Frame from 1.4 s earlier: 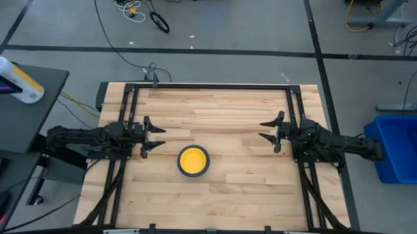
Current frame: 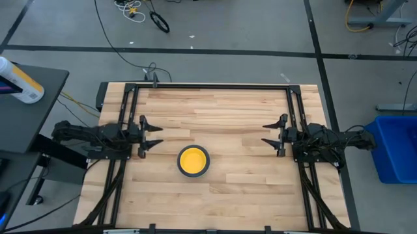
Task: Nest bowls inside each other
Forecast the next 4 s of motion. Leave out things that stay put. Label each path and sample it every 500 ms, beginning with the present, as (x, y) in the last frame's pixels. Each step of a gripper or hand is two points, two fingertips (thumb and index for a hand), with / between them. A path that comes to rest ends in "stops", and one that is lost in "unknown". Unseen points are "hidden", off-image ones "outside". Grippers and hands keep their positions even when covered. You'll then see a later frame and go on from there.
hand: outside outside outside outside outside outside (1, 215)/(9, 209) (2, 203)/(10, 203) (3, 195)/(11, 200)
robot's left gripper: (163, 129)/(163, 139) (164, 138)/(161, 148) stops

